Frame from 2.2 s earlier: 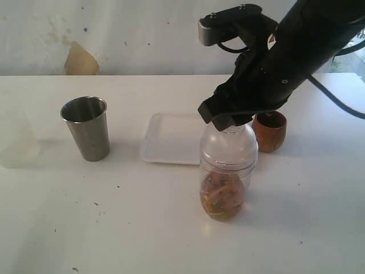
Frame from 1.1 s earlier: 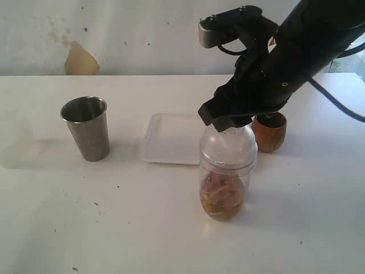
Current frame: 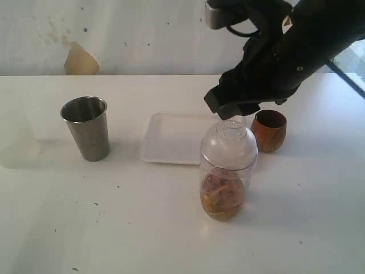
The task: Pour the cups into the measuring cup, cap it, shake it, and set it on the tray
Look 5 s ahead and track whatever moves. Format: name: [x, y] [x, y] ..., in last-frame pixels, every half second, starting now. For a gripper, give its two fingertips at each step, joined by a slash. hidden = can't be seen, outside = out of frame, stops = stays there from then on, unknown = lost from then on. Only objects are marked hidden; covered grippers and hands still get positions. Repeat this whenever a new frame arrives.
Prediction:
robot's right gripper: [220, 117]/[246, 104] [234, 94]/[234, 94] [236, 116]/[236, 116] [230, 126]/[230, 126] [227, 129]/[227, 129] [223, 110]/[225, 109] outside outside outside outside outside

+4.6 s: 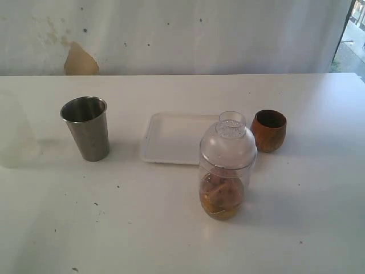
clear shaker measuring cup with domed lid: [226, 166] [226, 166] [226, 166] [226, 166] [226, 166] [226, 166] [226, 166] [226, 166] [224, 164] [222, 161] [220, 123]
robot's right gripper: outside outside [262, 211]/[319, 182] [246, 218]/[298, 185] [205, 220]/[253, 179] [202, 208]/[249, 171] [193, 186]/[241, 159] [188, 181]/[236, 154] [184, 172]/[233, 146] [188, 170]/[229, 148] [189, 115]/[237, 98]

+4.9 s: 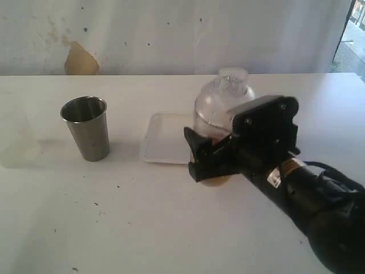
clear shaker measuring cup with domed lid: [222, 127] [211, 109] [210, 97] [218, 103] [225, 110] [230, 112] [215, 110] [215, 105] [215, 100] [215, 99] [214, 102]
robot's right gripper: [186, 139]/[231, 120] [182, 103]/[230, 87] [170, 108]/[216, 86] [185, 103]/[232, 90] [193, 104]/[239, 100] [187, 115]/[233, 102] [186, 108]/[233, 101] [172, 109]/[221, 93] [178, 100]/[228, 84] [179, 104]/[228, 84] [178, 108]/[227, 87]

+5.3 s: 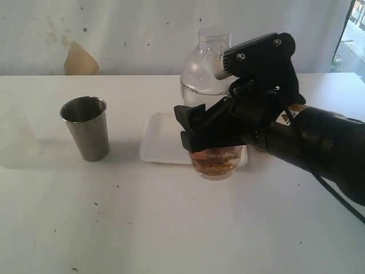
translucent plastic container: [13, 130] [13, 130] [13, 130] [11, 133] [25, 148] [78, 190] [96, 211] [99, 214] stops
robot's left gripper: outside outside/[15, 101] outside/[25, 115] [9, 131]/[29, 135] [3, 123]/[7, 124] [103, 190]/[106, 194] [111, 229]/[114, 235] [108, 196]/[127, 237] [110, 141]/[126, 167] [29, 104]/[29, 105] [23, 121]/[24, 121]
robot's right gripper: [177, 112]/[226, 91] [177, 110]/[226, 89] [177, 113]/[225, 92] [177, 113]/[225, 92] [177, 113]/[225, 92] [177, 115]/[224, 94] [176, 119]/[223, 97] stops

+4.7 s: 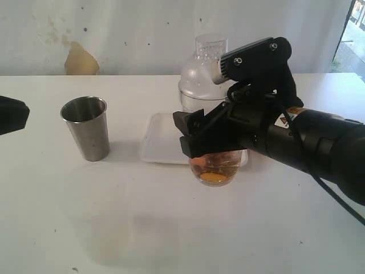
clear shaker measuring cup with domed lid: [212, 111] [212, 111] [212, 111] [212, 111] [212, 111] [212, 111] [212, 111] [212, 111] [207, 111] [194, 112] [177, 114]
robot's left gripper: [24, 121]/[24, 121] [23, 121]/[24, 121] [10, 73]/[10, 73] outside outside outside stops
robot's right gripper: [176, 118]/[224, 97] [176, 118]/[224, 97] [176, 118]/[224, 97] [176, 117]/[224, 97] [176, 118]/[224, 97] [176, 118]/[224, 97] [176, 118]/[224, 98] [176, 118]/[224, 98] [176, 118]/[224, 98] [167, 131]/[203, 91] [145, 126]/[167, 73]

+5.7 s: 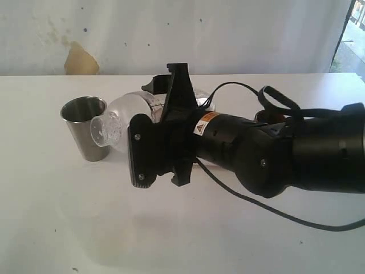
clear shaker measuring cup with domed lid: [153, 117] [150, 114] [149, 115] [149, 112] [149, 112] [148, 113] [148, 114] [148, 114] [147, 113] [141, 109] [138, 103]
robot's right gripper: [149, 141]/[145, 89] [149, 133]/[142, 81] [149, 139]/[135, 91] [151, 127]/[129, 84] [150, 127]/[122, 89] [150, 127]/[121, 89] [149, 126]/[121, 89] [149, 126]/[121, 89] [150, 124]/[119, 89] [145, 120]/[112, 87] [140, 113]/[106, 81]

